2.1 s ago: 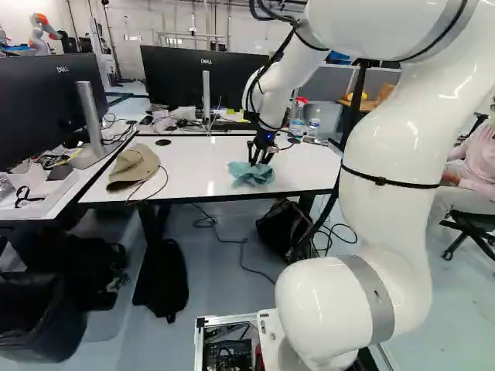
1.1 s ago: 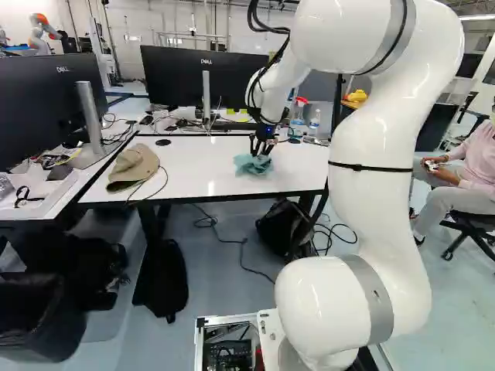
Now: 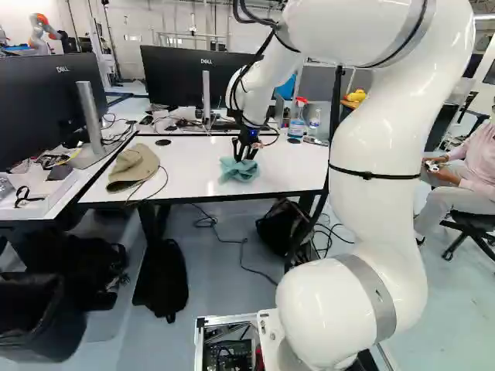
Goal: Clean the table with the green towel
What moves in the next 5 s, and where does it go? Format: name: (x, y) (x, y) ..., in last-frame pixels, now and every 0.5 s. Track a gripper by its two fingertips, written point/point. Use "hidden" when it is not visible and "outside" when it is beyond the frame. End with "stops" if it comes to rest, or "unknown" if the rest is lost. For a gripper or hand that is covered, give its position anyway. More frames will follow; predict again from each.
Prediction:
green towel: (239, 170) (247, 171) (253, 169) (251, 165) (249, 161) (250, 156) (243, 154) (233, 156) (225, 161) (221, 163) (222, 158)
robot's right gripper: (238, 170)/(242, 171) (248, 173)/(252, 173) (257, 170)/(261, 170) (252, 164)/(256, 165) (249, 161)/(252, 162) (249, 154)/(253, 155) (242, 152)/(246, 152) (231, 154)/(235, 154) (223, 159)/(227, 159) (219, 161)/(223, 161) (220, 155)/(224, 155)

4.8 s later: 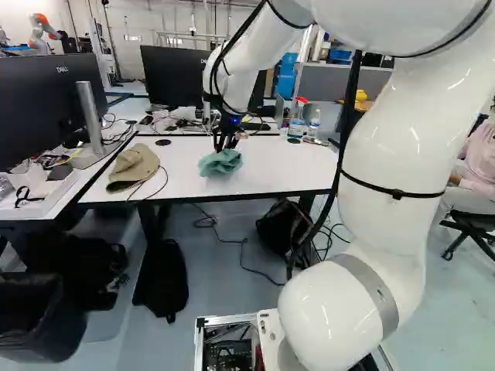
green towel: (220, 163) (224, 149) (224, 140) (224, 135) (222, 131) (219, 129) (216, 147) (215, 151) stops
robot's right gripper: (219, 160)/(223, 160) (222, 147)/(226, 147) (223, 138)/(227, 138) (223, 133)/(226, 134) (221, 129)/(224, 130) (218, 126)/(221, 126) (211, 124)/(227, 126) (207, 122)/(233, 125) (214, 124)/(241, 127) (221, 128)/(249, 131) (222, 132)/(251, 135)

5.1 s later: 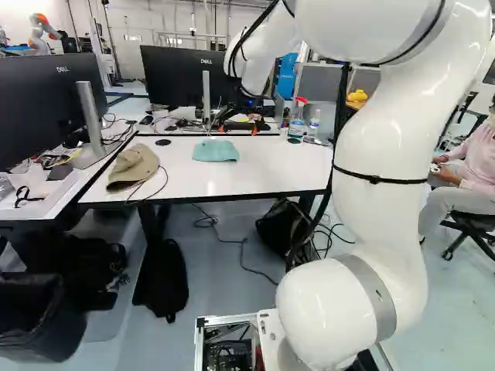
robot's right gripper: (222, 133)/(251, 136) (222, 137)/(253, 140) (223, 142)/(255, 145) (223, 143)/(255, 145) (225, 144)/(257, 146) (228, 147)/(260, 149) (234, 151)/(265, 153) (240, 156)/(271, 157) (246, 161)/(277, 161) (250, 165)/(282, 165) (252, 168)/(285, 168)

